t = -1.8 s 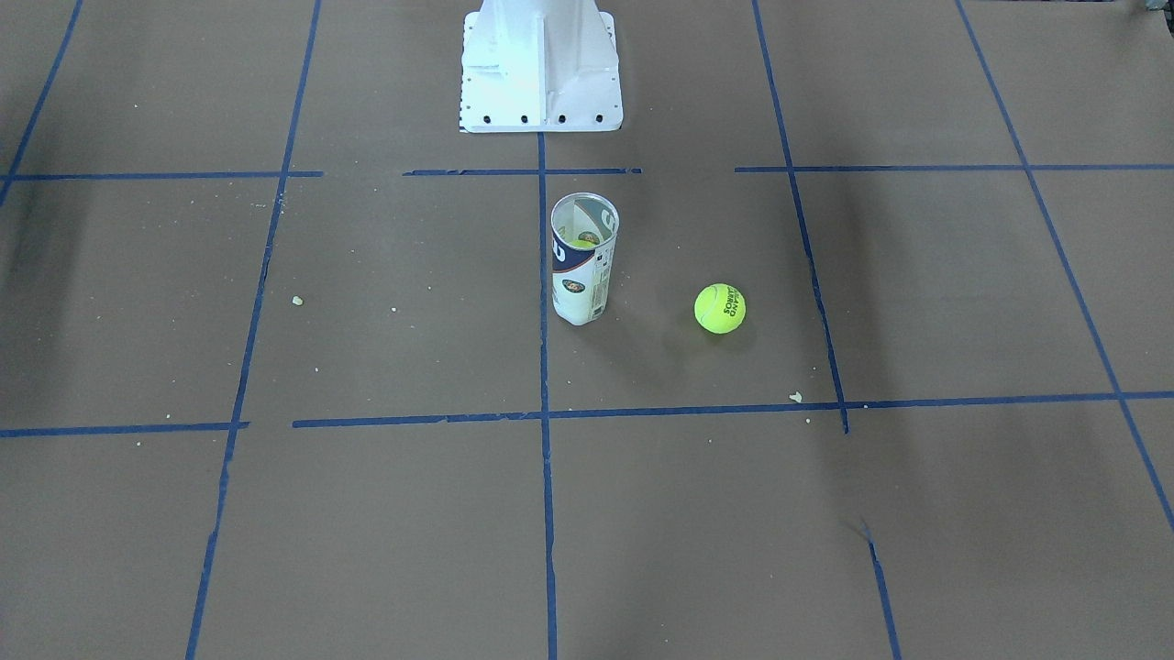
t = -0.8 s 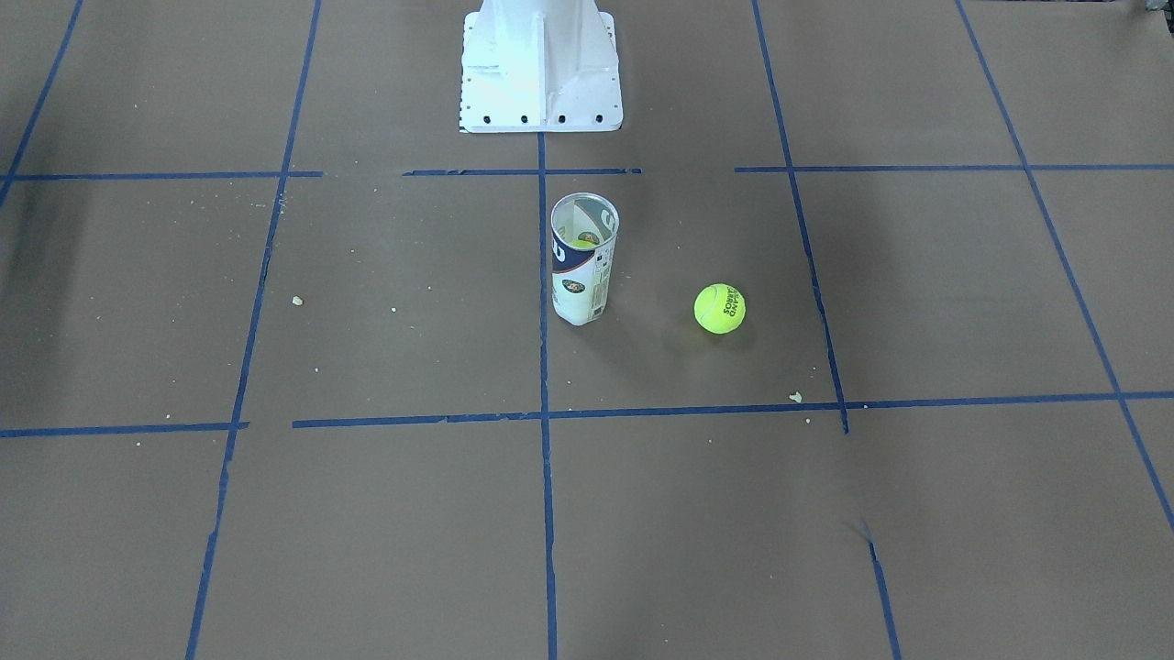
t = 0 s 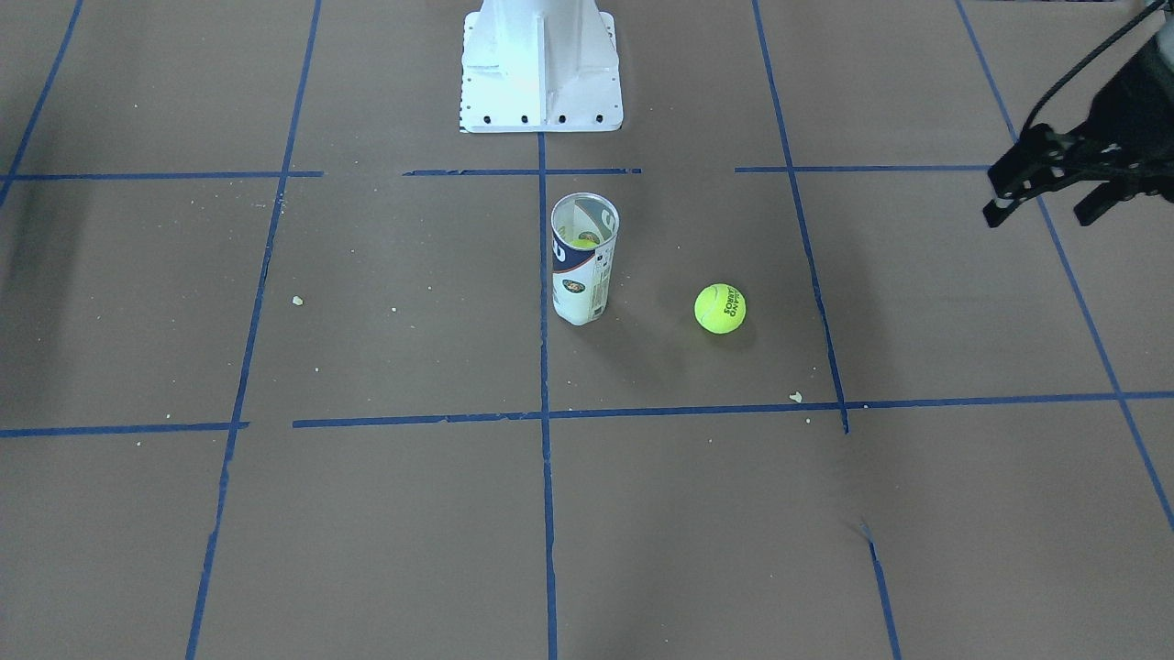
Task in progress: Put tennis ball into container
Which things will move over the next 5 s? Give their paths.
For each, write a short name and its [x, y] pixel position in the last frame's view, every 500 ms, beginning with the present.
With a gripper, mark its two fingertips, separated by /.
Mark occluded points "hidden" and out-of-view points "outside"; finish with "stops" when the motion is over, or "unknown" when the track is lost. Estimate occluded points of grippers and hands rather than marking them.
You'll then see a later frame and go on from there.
yellow tennis ball: [719, 308] [719, 308] [719, 308] [719, 308] [719, 308] [719, 308] [737, 268] [758, 219] [780, 171] [726, 176] [658, 192]
robot's left gripper: [1082, 220]/[996, 222] [910, 266]/[830, 265] [812, 295]/[745, 296] [768, 304]/[707, 306] [756, 303]/[696, 304] [753, 315]/[695, 316] [739, 313]/[698, 313] [782, 273]/[734, 274] [810, 188]/[754, 193] [715, 175]/[658, 184] [639, 199]/[585, 209]

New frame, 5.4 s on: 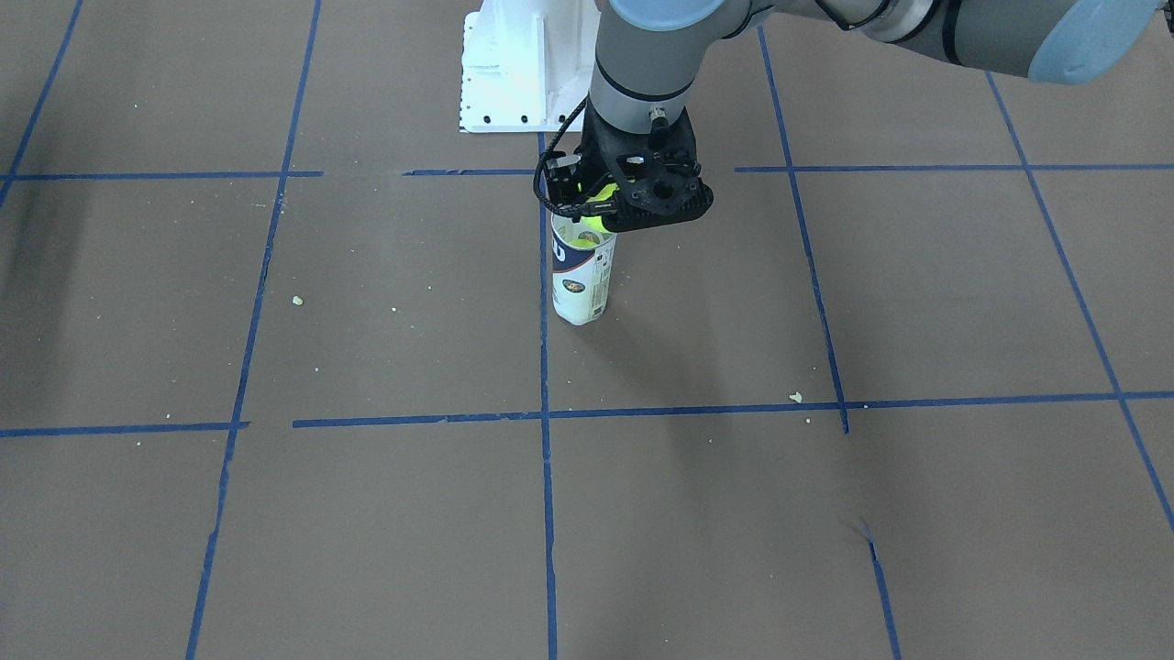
yellow tennis ball: [598, 205] [593, 209] [588, 212] [586, 218] [585, 224] stops
robot's left gripper: [632, 213]/[578, 222] [621, 215]/[568, 223] [624, 213]/[560, 222] [631, 203]/[554, 211] [707, 218]/[628, 214] [946, 314]/[861, 299] outside/[1119, 314] outside outside outside outside

